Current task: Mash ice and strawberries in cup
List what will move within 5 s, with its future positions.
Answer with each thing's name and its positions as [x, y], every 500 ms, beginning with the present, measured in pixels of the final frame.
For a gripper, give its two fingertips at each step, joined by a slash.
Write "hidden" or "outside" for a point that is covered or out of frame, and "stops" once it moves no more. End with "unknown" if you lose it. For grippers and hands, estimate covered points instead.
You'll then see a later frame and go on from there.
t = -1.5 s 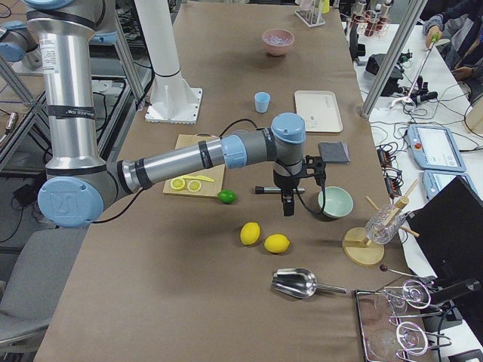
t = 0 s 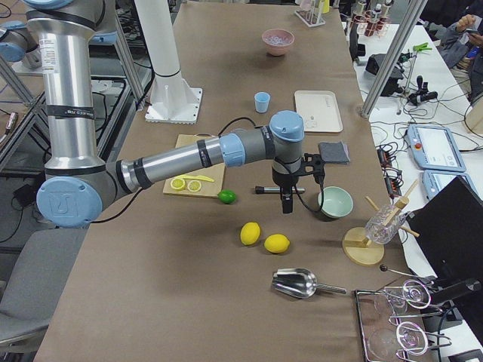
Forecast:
robot's left gripper: outside outside outside [296, 5]/[291, 12] [294, 22]/[286, 28] [289, 33]/[279, 38] [285, 35]/[275, 40] [281, 39]/[270, 44] [280, 41]/[270, 45] [278, 44]/[273, 46] [278, 41]/[278, 41]
robot's right gripper: [284, 190]/[287, 212] [284, 190]/[286, 213] [283, 192]/[285, 215] [280, 194]/[282, 217] [277, 197]/[278, 220] [273, 199]/[273, 223] [271, 198]/[271, 222] [268, 198]/[268, 221] [267, 198]/[266, 221] stops

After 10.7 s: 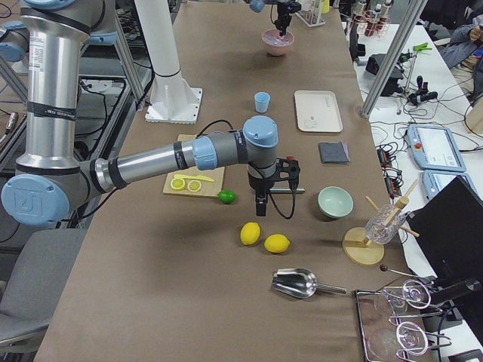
clear ice cube: [282, 36] [282, 44] [282, 52] [277, 63] [268, 76] [265, 85] [262, 92] [261, 97] hidden hidden hidden
robot's left gripper: [283, 38]/[281, 39] [289, 36]/[287, 37] [287, 50]/[285, 50] [279, 64]/[277, 65] [269, 77]/[268, 78] [262, 88]/[261, 89] [262, 95]/[260, 95] [262, 95]/[259, 96] [271, 84]/[265, 85] [283, 71]/[275, 73] [290, 58]/[280, 60]

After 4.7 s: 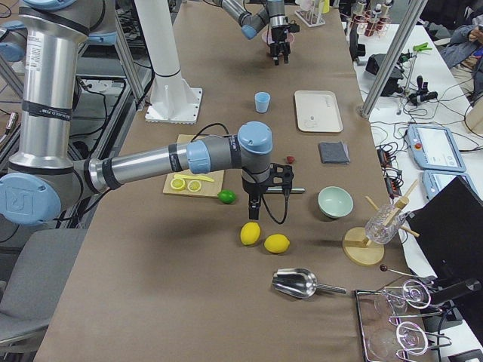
robot's left gripper: [286, 67]/[277, 68] [291, 52]/[281, 54] [288, 40]/[278, 41] [284, 37]/[274, 39] [283, 38]/[274, 41] [282, 40]/[273, 43] [281, 43]/[271, 46] [281, 43]/[272, 46] [280, 44]/[273, 47] [278, 47]/[275, 48] [279, 44]/[277, 44]

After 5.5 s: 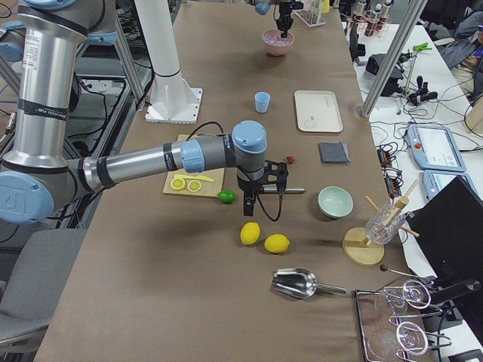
clear ice cube: [284, 37] [283, 44] [279, 55] [269, 71] [264, 83] [263, 90] hidden hidden hidden hidden hidden
robot's left gripper: [284, 41]/[282, 41] [287, 47]/[285, 47] [282, 58]/[280, 59] [272, 75]/[270, 76] [264, 87]/[262, 88] [266, 95]/[264, 96] [266, 96]/[264, 96] [270, 91]/[264, 94] [281, 77]/[273, 80] [289, 61]/[280, 64] [292, 43]/[283, 46]

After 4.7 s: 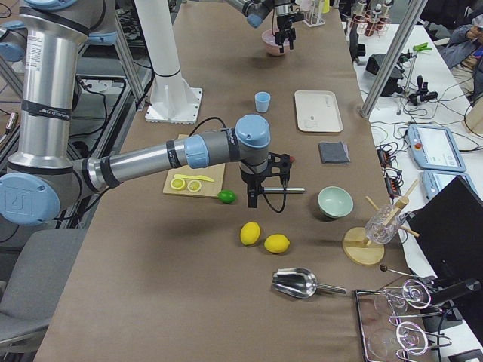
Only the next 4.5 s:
clear ice cube: [274, 41] [274, 41] [274, 41] [274, 41] [274, 41] [274, 41] [274, 41] [275, 40] [275, 39] [282, 35]
robot's left gripper: [291, 53]/[282, 57] [292, 39]/[282, 42] [291, 38]/[281, 41] [287, 38]/[278, 41] [283, 39]/[275, 42] [280, 41]/[272, 43] [277, 45]/[270, 46] [275, 47]/[269, 48] [275, 44]/[272, 44] [282, 37]/[279, 38]

